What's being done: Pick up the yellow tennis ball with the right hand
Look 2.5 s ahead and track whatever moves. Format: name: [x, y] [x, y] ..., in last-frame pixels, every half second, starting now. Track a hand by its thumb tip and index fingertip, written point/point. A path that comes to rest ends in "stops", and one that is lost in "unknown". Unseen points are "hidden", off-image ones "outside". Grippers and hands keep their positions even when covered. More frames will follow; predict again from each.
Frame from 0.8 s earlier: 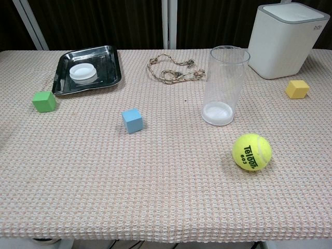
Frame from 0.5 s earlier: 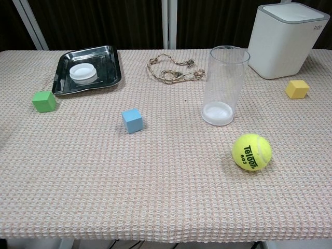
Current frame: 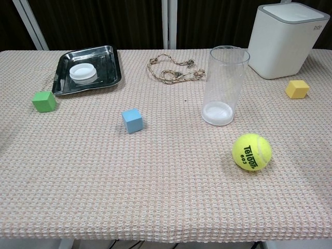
yellow tennis ball: [252, 152] [252, 152] [252, 152] [257, 136] [275, 50] [255, 17]
right robot hand: outside [283, 169]/[237, 116] [274, 170]/[230, 124] [271, 154]/[236, 118] [283, 70]/[259, 44] [262, 38]/[242, 6]

